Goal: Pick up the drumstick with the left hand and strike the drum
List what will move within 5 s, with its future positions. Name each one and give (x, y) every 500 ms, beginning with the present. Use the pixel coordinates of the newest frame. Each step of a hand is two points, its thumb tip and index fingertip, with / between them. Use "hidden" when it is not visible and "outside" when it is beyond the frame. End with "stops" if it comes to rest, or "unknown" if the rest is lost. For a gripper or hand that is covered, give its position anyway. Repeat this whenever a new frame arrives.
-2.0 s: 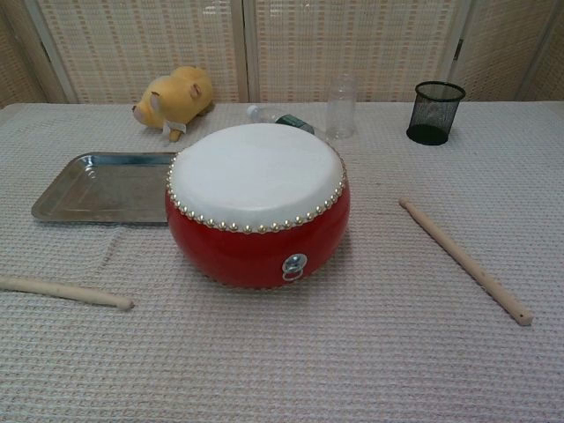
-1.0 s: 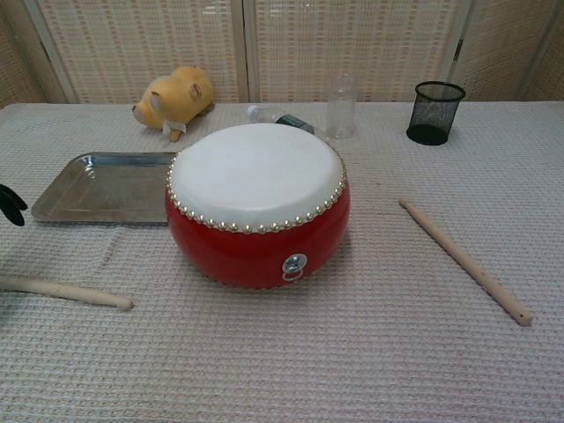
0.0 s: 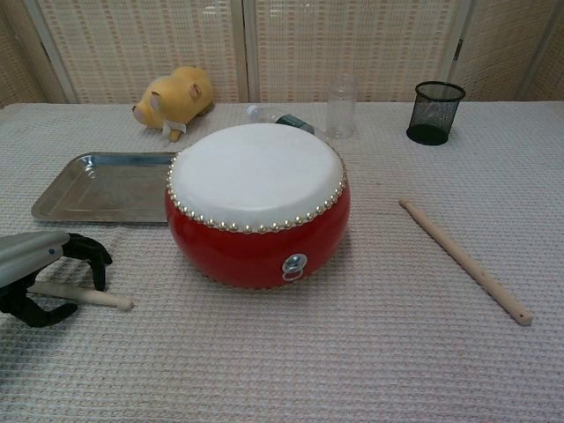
wooden drumstick: (46, 288) (47, 288) (70, 279) (50, 239) (31, 219) (21, 232) (17, 241) (30, 251) (42, 248) (48, 249) (51, 251)
left robot hand: (76, 307)/(100, 289) (81, 303)/(100, 288) (78, 294)/(94, 282) (52, 244)/(77, 229) (19, 209)/(59, 192) (0, 220)/(26, 195) (0, 207)/(16, 170) (11, 199)/(37, 177) (49, 211)/(71, 187) (67, 228)/(88, 201) (81, 254)/(89, 221)

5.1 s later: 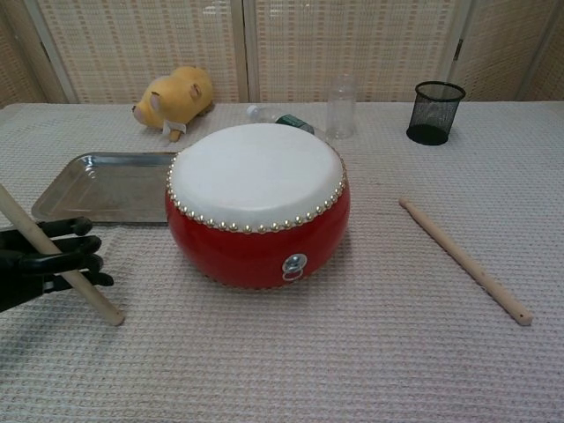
wooden drumstick: (52, 252) (50, 262) (47, 268) (50, 267) (52, 261) (84, 266) (80, 252) (70, 184) (92, 116) (145, 145) (150, 126)
left robot hand: (84, 259)/(89, 226) (104, 278)/(94, 246) (115, 302)/(91, 271) (129, 323)/(92, 293) (129, 340)/(91, 311) (108, 339)/(78, 309) (82, 310)/(59, 285) (73, 240)/(42, 221) (89, 158)/(49, 150) (122, 159)/(94, 154) (129, 153)/(95, 146)

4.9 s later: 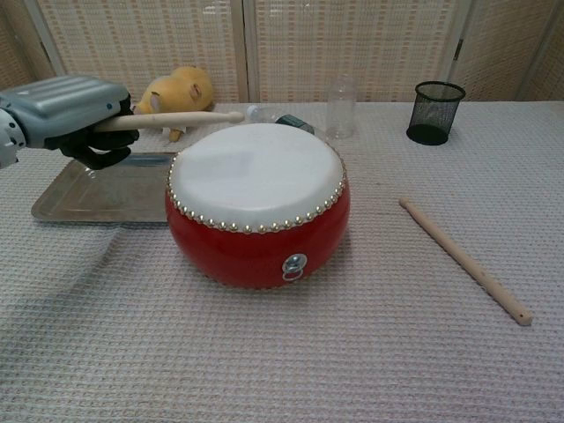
wooden drumstick: (150, 122) (152, 143) (152, 142) (160, 119) (160, 136) (163, 136) (159, 142) (159, 132) (141, 119) (123, 97) (128, 142)
left robot hand: (129, 151)/(94, 144) (129, 161)/(99, 156) (128, 160)/(99, 154) (136, 149)/(103, 140) (133, 153)/(105, 146) (135, 149)/(107, 142) (132, 154)/(104, 148) (132, 150)/(102, 143) (119, 140)/(88, 134) (105, 121)/(81, 112) (106, 151)/(105, 140)

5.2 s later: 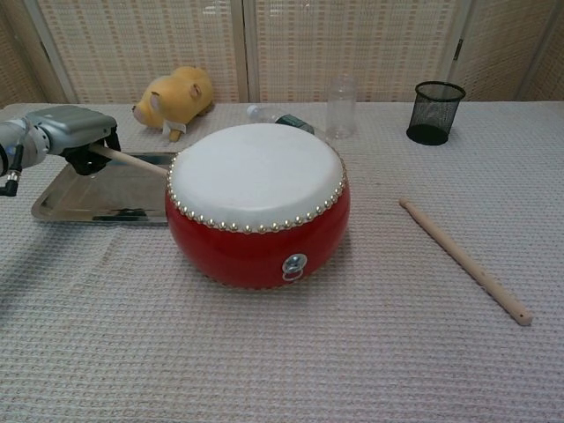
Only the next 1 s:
wooden drumstick: (130, 160) (137, 175) (140, 185)
left robot hand: (106, 163)/(115, 152) (106, 177)/(140, 139) (93, 162)/(130, 104)

